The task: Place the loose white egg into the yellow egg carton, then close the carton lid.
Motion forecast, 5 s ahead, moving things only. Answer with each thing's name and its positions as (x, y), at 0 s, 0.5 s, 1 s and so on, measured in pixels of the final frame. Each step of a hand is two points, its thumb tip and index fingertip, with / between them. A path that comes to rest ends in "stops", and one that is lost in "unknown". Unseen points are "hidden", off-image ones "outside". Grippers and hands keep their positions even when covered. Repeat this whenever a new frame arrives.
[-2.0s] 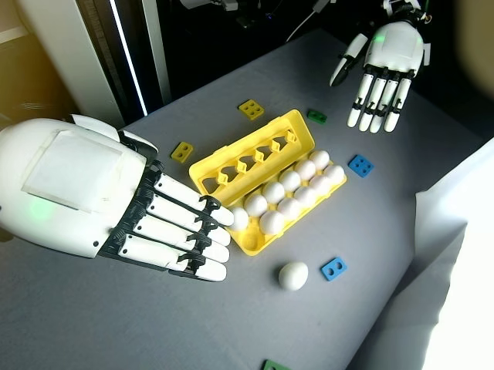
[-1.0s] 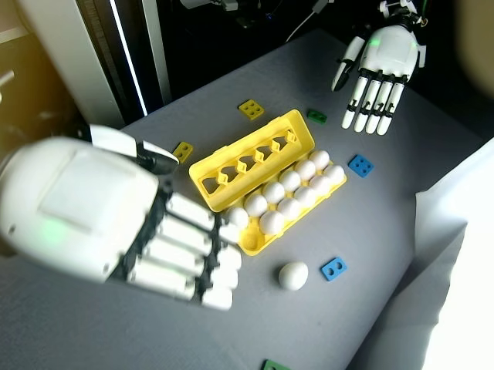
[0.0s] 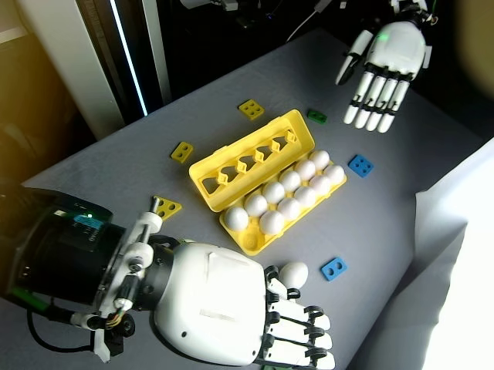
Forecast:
left robot hand: (220, 256)/(296, 297) (266, 266)/(318, 281) (297, 281)/(346, 299) (297, 271)/(353, 294) (292, 271)/(347, 289) (286, 270)/(342, 284) (283, 267)/(333, 276) (283, 271)/(330, 282) (281, 272)/(326, 283) (280, 272)/(322, 282) (280, 272)/(316, 280)
right robot hand: (337, 84)/(346, 123) (323, 69)/(320, 108) (316, 70)/(311, 109) (313, 67)/(307, 106) stops

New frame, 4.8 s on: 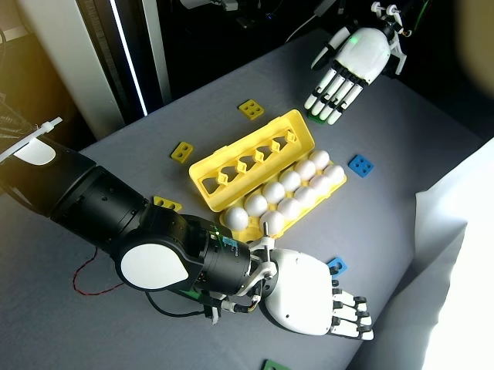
left robot hand: (280, 272)/(320, 281) (280, 272)/(310, 279) (280, 272)/(307, 278) (280, 272)/(308, 278) (267, 259)/(295, 263) (250, 245)/(278, 248) (242, 240)/(269, 243) (239, 238)/(266, 240) (241, 237)/(268, 238) (241, 237)/(269, 238) (250, 216)/(293, 237)

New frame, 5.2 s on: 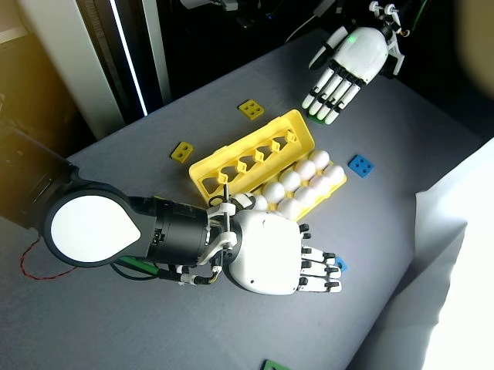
yellow egg carton lid: (252, 160) (252, 160) (252, 160) (252, 160) (252, 160) (254, 163) (267, 175) (280, 187) (288, 194) stops
left robot hand: (253, 208)/(303, 237) (265, 182)/(354, 230) (189, 143)/(291, 204) (162, 131)/(258, 195) (155, 131)/(250, 191) (151, 124)/(250, 174) (156, 122)/(257, 175) (161, 119)/(264, 175) (165, 117)/(268, 176) (165, 118)/(265, 177) (167, 118)/(262, 178)
right robot hand: (310, 68)/(303, 107) (304, 67)/(298, 106) (292, 72)/(284, 111) (285, 78)/(276, 116) (283, 79)/(275, 118) (279, 80)/(272, 119) (286, 88)/(281, 128) (292, 97)/(291, 138) (300, 93)/(299, 133) (310, 69)/(307, 107) (316, 50)/(312, 87)

